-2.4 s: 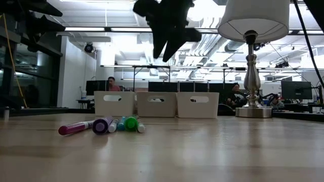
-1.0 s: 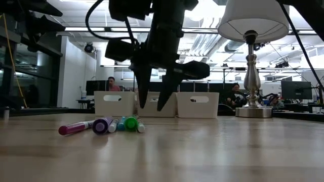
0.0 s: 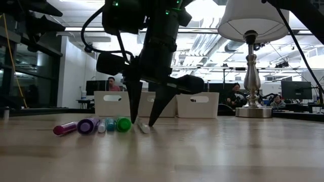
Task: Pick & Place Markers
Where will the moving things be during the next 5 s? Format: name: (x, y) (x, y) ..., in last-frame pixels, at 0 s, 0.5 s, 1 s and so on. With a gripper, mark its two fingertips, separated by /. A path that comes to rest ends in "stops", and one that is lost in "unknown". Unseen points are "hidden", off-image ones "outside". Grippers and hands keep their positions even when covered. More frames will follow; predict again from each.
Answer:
thin white marker with dark cap: (143, 127) (155, 127) (167, 126) (184, 126) (181, 127) (180, 126) (175, 125) (174, 125) (157, 112) (155, 99) (153, 85)
thick green marker: (122, 124) (127, 123) (131, 123) stops
thin magenta-capped marker: (68, 128) (69, 127) (82, 127) (87, 127) stops
thick purple marker: (89, 125) (96, 125) (99, 125) stops
thin white marker: (102, 126) (107, 126) (110, 126) stops
teal marker: (110, 125) (115, 125) stops
robot's right gripper: (140, 128)/(155, 129) (158, 134)/(175, 134) (167, 135)/(183, 133) (185, 143)/(200, 140) (178, 147)/(194, 144) (176, 146)/(187, 144) (178, 145)/(180, 145) (178, 147)/(180, 146) (159, 116)/(161, 116) (146, 84)/(147, 85) (156, 86)/(156, 86)

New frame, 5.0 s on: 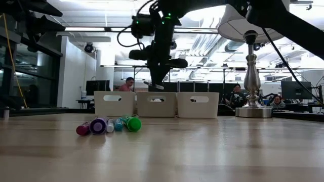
thick green marker: (131, 123) (131, 123) (131, 123) (131, 123) (131, 123) (131, 123) (131, 123) (131, 123) (138, 123) (147, 122) (158, 122)
thin magenta-capped marker: (87, 127) (87, 127) (87, 127) (87, 127) (87, 127) (87, 127) (87, 127) (87, 127) (85, 127) (80, 127) (77, 127)
robot's right gripper: (156, 86)/(156, 86) (158, 92)/(159, 92) (162, 103)/(163, 103) (159, 103)/(163, 104) (152, 81)/(155, 82) (142, 74)/(147, 76) (140, 75)/(153, 78) (119, 102)/(138, 107) (130, 125)/(149, 126) (148, 127)/(165, 125) (160, 127)/(175, 123)

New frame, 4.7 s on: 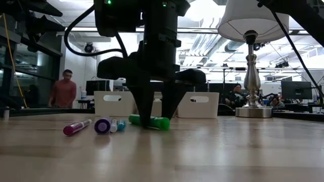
thick green marker: (149, 122) (164, 121) (166, 121) (164, 121) (159, 121) (158, 121) (158, 121) (158, 121) (158, 111) (158, 85) (137, 7)
robot's left gripper: (65, 29)/(62, 16) (65, 29)/(62, 16) (65, 29)/(62, 16) (65, 29)/(62, 16) (65, 29)/(62, 16) (65, 29)/(62, 16) (65, 29)/(62, 16) (65, 29)/(62, 16) (67, 29)/(65, 16) (75, 24)/(73, 11) (93, 3)/outside
robot's right gripper: (153, 127)/(169, 125) (165, 126)/(178, 121) (164, 131)/(178, 127) (165, 145)/(177, 139) (166, 143)/(171, 141) (167, 143)/(171, 142) (167, 144)/(171, 142) (167, 144)/(171, 143) (166, 131)/(169, 129) (161, 91)/(165, 90) (138, 14)/(141, 16)

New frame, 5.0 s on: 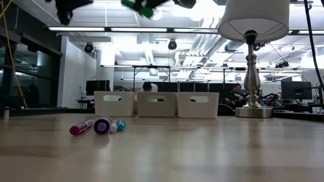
thick green marker: (137, 7) hidden hidden hidden (115, 3) (115, 35) (116, 60) (118, 81) (119, 98) hidden hidden
robot's left gripper: (93, 3)/outside outside outside outside outside (118, 32)/(119, 30) (124, 70)/(126, 69) (123, 90)/(125, 89) (119, 95)/(127, 94) (118, 94)/(127, 93) (119, 85)/(127, 83)
robot's right gripper: (138, 14)/(141, 16) outside outside outside outside outside/(178, 3) outside/(195, 7) (198, 8)/(207, 11) (195, 16)/(204, 17) (195, 19)/(204, 19) (195, 19)/(204, 20)

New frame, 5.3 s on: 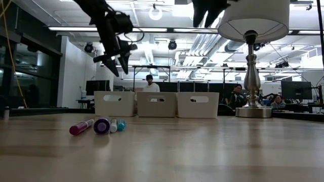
thin magenta-capped marker: (82, 127) (82, 127) (80, 127) (80, 127) (80, 127) (80, 127) (80, 127) (80, 127) (80, 127) (79, 127) (73, 127)
robot's left gripper: (118, 76)/(126, 74) (116, 58)/(124, 56) (103, 52)/(111, 45) (86, 37)/(92, 24) (60, 52)/(68, 37) (66, 69)/(39, 64) (79, 99)/(49, 102) (83, 117)/(53, 122) (89, 118)/(59, 124) (90, 129)/(63, 133) (67, 142)/(54, 143)
robot's right gripper: (196, 26)/(206, 26) (201, 46)/(210, 46) (205, 42)/(215, 49) (211, 40)/(221, 54) (218, 36)/(227, 52) (222, 36)/(230, 53) (225, 34)/(233, 53) stops

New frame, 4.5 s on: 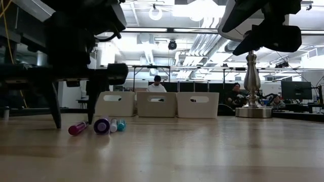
thin magenta-capped marker: (79, 127) (73, 127) (81, 126) (89, 112) (97, 98) (121, 84) (155, 70) (158, 82) (154, 88) (154, 89) hidden
thick purple marker: (103, 125) (103, 125) (107, 125) (110, 124) (114, 124) stops
thin white marker: (113, 126) (113, 126) (116, 126) (120, 126) (124, 125) stops
teal marker: (121, 125) (121, 125) (123, 125) (126, 124) (129, 124) stops
robot's left gripper: (90, 129)/(63, 133) (67, 142)/(54, 143) (64, 143)/(61, 143) (73, 132)/(71, 132) (75, 110)/(74, 109) (127, 67)/(126, 67) (162, 68)/(162, 67) (159, 82)/(160, 82) (153, 88)/(154, 88) stops
robot's right gripper: (223, 33)/(233, 53) (223, 32)/(233, 53) (224, 34)/(234, 54) outside/(231, 25) outside/(237, 15) outside/(237, 16) (223, 3)/(228, 23) (219, 36)/(227, 48) (224, 51)/(231, 59) (251, 32)/(254, 42) (257, 20)/(257, 32)

